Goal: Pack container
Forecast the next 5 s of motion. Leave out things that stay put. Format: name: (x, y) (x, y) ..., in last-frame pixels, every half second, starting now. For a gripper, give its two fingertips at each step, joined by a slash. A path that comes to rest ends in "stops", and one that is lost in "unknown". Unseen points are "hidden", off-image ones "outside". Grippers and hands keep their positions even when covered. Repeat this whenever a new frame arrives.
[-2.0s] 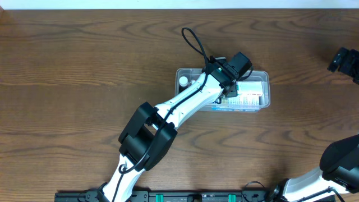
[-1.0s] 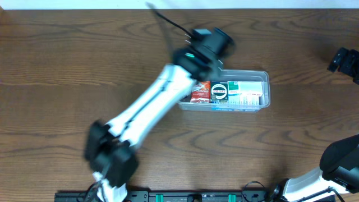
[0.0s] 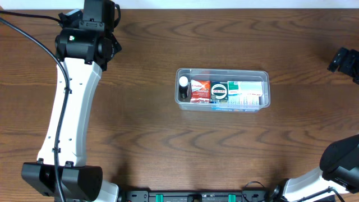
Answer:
robot's right gripper: (331, 68)/outside (331, 68)/outside (342, 58)/outside (340, 141)/outside (324, 182)/outside (300, 132)/(342, 134) (277, 107)/(313, 107) (266, 109)/(298, 109) (262, 112)/(294, 111) stops

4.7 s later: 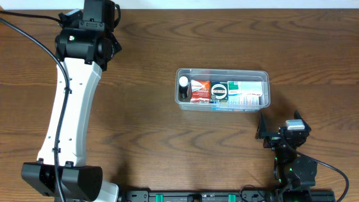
robot's left gripper: (73, 60)/(102, 44) (73, 60)/(102, 44) (68, 65)/(98, 48) (64, 105)/(92, 84) (80, 120)/(100, 103) (82, 119)/(109, 108) (87, 117)/(116, 111) (94, 115)/(124, 112) stops

